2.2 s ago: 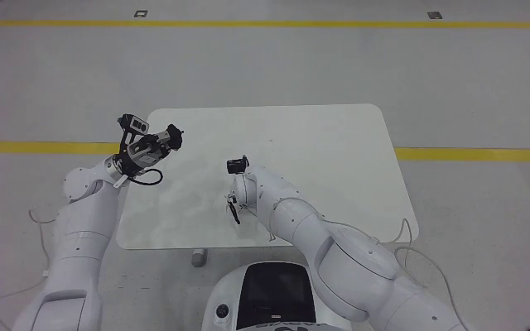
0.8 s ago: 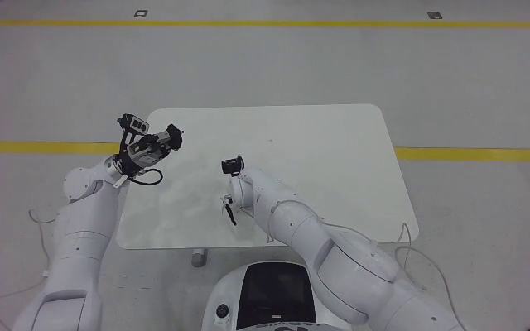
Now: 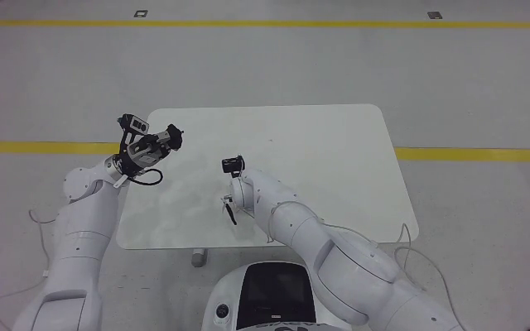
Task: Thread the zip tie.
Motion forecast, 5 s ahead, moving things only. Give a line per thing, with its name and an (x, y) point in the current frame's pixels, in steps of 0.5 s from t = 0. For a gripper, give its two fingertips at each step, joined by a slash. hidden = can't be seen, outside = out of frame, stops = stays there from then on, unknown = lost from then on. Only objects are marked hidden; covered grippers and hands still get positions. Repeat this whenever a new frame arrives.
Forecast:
black zip tie: hidden hidden hidden hidden hidden hidden hidden (234, 188) (234, 182) (234, 171) (238, 155)
robot's right gripper: (235, 198)/(244, 196) (237, 199)/(245, 198) (240, 200)/(241, 200) (238, 195)/(238, 195) (234, 190)/(234, 190) (233, 187)/(233, 187) (231, 182)/(231, 182) (233, 180)/(234, 180) (232, 182)/(232, 182) (233, 163)/(234, 163) (239, 148)/(239, 148)

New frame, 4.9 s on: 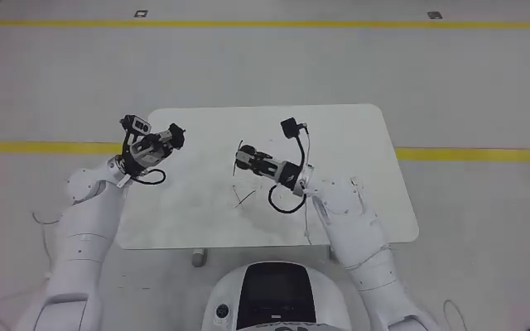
black zip tie: (175, 136) (214, 146) (223, 161) (248, 167) (255, 169) stops
black zip tie: (236, 157) (247, 144) (263, 140) (283, 144) (288, 146) (285, 151) (277, 156) stops
robot's left gripper: (182, 130)/(182, 130) (222, 141)/(222, 140) (230, 156)/(230, 155) (261, 165)/(261, 165) (263, 165)/(263, 165) stops
robot's right gripper: (236, 154)/(236, 154) (247, 142)/(247, 142) (261, 138)/(262, 138) (285, 143)/(285, 143) (286, 144)/(287, 144) (284, 150)/(284, 150) (275, 155)/(276, 155) stops

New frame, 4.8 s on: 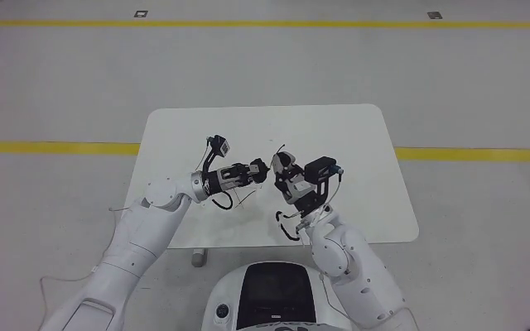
black zip tie: (258, 170) (258, 170) (258, 170) (258, 170) (258, 170) (258, 170) (255, 169) (245, 164) (237, 157) (234, 151) (234, 151)
black zip tie: (275, 156) (274, 158) (272, 160) (273, 160) (274, 162) (274, 165) (270, 162) (259, 154) (249, 142) (246, 137) (246, 137)
robot's left gripper: (266, 167)/(266, 167) (266, 167)/(266, 167) (266, 167)/(266, 167) (266, 167)/(266, 167) (266, 167)/(266, 167) (266, 167)/(266, 167) (263, 163)/(263, 163) (255, 160)/(255, 160) (246, 155)/(246, 155) (243, 147)/(243, 146) (243, 147)/(243, 146)
robot's right gripper: (274, 155)/(274, 154) (273, 156)/(273, 156) (271, 159)/(272, 159) (272, 159)/(272, 159) (272, 162)/(272, 162) (267, 168)/(288, 158) (265, 177)/(311, 150) (266, 178)/(314, 146) (264, 172)/(311, 137) (253, 178)/(299, 141) (248, 167)/(271, 147)

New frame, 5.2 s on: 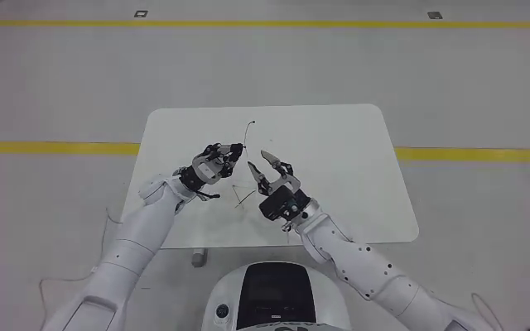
black zip tie: (246, 137) (246, 137) (247, 138) (250, 142) (253, 146) (256, 150) (259, 150) (262, 151) (263, 154) (264, 158) (265, 161)
robot's right gripper: (248, 163)/(263, 149) (242, 159)/(255, 147) (244, 155)/(250, 149) (253, 151)/(253, 151) (262, 150)/(262, 150) (267, 151)/(267, 151) (269, 151)/(269, 151) (272, 152)/(272, 152) (273, 155)/(274, 155) (269, 179)/(305, 148) (281, 179)/(321, 147)

